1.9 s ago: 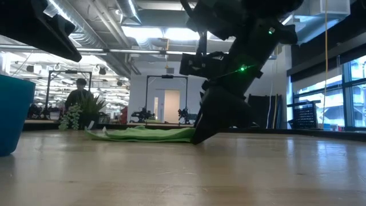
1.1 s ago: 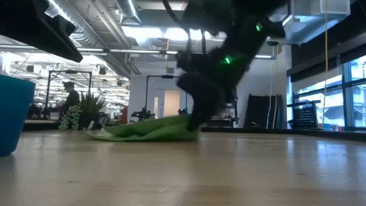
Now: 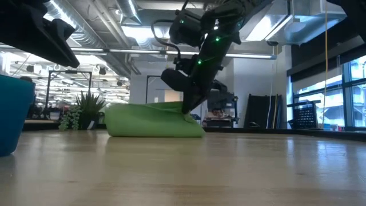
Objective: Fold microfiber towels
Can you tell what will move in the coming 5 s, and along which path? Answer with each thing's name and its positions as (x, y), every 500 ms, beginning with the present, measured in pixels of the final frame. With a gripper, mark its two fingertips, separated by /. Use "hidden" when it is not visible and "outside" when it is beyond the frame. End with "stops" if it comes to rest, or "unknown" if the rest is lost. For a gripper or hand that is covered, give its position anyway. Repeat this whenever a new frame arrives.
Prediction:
green microfiber towel: (153, 121) (159, 124) (164, 128) (167, 130) (166, 130) (164, 130) (150, 131) (137, 132) stops
robot's left gripper: (75, 66)/(68, 65) (75, 66)/(68, 65) (75, 66)/(68, 65) (77, 66)/(70, 65) (76, 66)/(70, 65) (76, 66)/(70, 65) (86, 74)/(81, 74) (82, 84)/(77, 84) (87, 85)/(80, 87) stops
robot's right gripper: (184, 113)/(185, 113) (187, 110)/(187, 110) (188, 124)/(189, 124) (186, 125)/(189, 125) (182, 111)/(193, 110) (189, 132)/(200, 131) (172, 134)/(186, 139) (148, 97)/(162, 101) (164, 101)/(170, 99) (176, 131)/(177, 123) (180, 142)/(183, 138)

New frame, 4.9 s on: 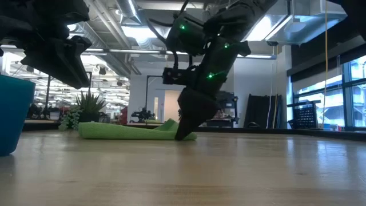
green microfiber towel: (138, 132) (138, 131) (134, 132) (134, 132) (134, 132) (134, 132) (134, 132) (136, 132) (140, 132) (151, 132) (161, 132)
robot's left gripper: (87, 87)/(80, 88) (87, 87)/(80, 88) (87, 87)/(80, 88) (83, 89)/(77, 90) (85, 89)/(77, 90) (101, 115)/(94, 120) (97, 130)/(89, 134) (93, 143)/(87, 146) (89, 133)/(89, 133) (111, 117)/(111, 117) (130, 113)/(130, 114)
robot's right gripper: (180, 142)/(182, 136) (180, 140)/(181, 140) (174, 139)/(175, 139) stops

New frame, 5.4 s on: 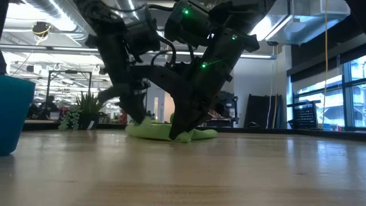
green microfiber towel: (169, 132) (171, 132) (172, 127) (171, 125) (168, 124) (166, 124) (166, 130) (159, 130) (154, 126) (152, 129) (148, 131)
robot's left gripper: (144, 124)/(144, 124) (145, 134)/(145, 134) (142, 139)/(142, 139) (137, 142)/(137, 142) (125, 145)/(125, 145) (122, 145)/(122, 145) (122, 145)/(122, 145) (117, 140)/(117, 140) (111, 143)/(111, 143) (109, 143)/(109, 143) (111, 127)/(111, 127)
robot's right gripper: (173, 139)/(174, 139) (173, 139)/(174, 139) (165, 116)/(166, 116) (165, 109)/(166, 110) (174, 98)/(174, 99) (179, 103)/(180, 104) (196, 128)/(197, 129) (182, 120)/(182, 121) (171, 113)/(172, 113) (183, 128)/(184, 129) (190, 138)/(191, 139)

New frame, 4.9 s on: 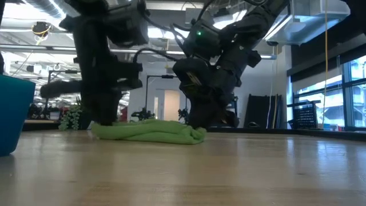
robot's left gripper: (108, 135)/(108, 135) (119, 120)/(119, 120) (104, 118)/(104, 118) (131, 114)/(131, 114) (123, 136)/(123, 136) (109, 142)/(109, 142) (104, 143)/(104, 143) (114, 123)/(114, 123) (125, 116)/(125, 116) (127, 115)/(124, 117) (133, 83)/(130, 85)
robot's right gripper: (189, 137)/(190, 138) (191, 139)/(192, 140) (191, 138)/(192, 139) (192, 139)/(193, 140) (188, 133)/(188, 133) (176, 120)/(177, 121) (180, 129)/(181, 129) (186, 135)/(187, 135) (188, 136)/(188, 136) (185, 133)/(191, 139) (182, 131)/(192, 140)

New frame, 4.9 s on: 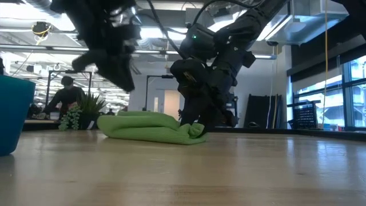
robot's left gripper: (132, 93)/(129, 95) (126, 108)/(122, 109) (127, 133)/(123, 135) (128, 130)/(125, 132) (134, 103)/(131, 105) (123, 100)/(119, 101) (121, 100)/(117, 102) (117, 101)/(113, 102) (113, 118)/(107, 120) (104, 120)/(96, 122) (115, 112)/(108, 115)
robot's right gripper: (182, 131)/(192, 140) (181, 130)/(191, 139) (170, 116)/(180, 127) (179, 95)/(187, 100) (153, 89)/(158, 91) (165, 130)/(168, 126) (177, 145)/(180, 141) (184, 148)/(184, 148) (179, 146)/(180, 146) (173, 137)/(173, 137) (159, 119)/(160, 120)

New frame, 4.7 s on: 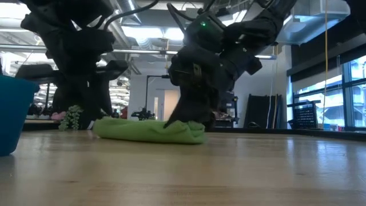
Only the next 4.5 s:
robot's left gripper: (108, 117)/(100, 119) (113, 111)/(105, 114) (117, 123)/(111, 126) (121, 128)/(117, 131) (117, 124)/(116, 124) (120, 113)/(120, 113) (107, 126)/(107, 126) (109, 127)/(109, 127) (117, 126)/(109, 128) (114, 141)/(105, 144)
robot's right gripper: (168, 131)/(169, 132) (157, 115)/(158, 116) (156, 113)/(156, 114) (156, 113)/(156, 114) (169, 131)/(170, 132) (174, 136)/(174, 137) (177, 139)/(178, 140) stops

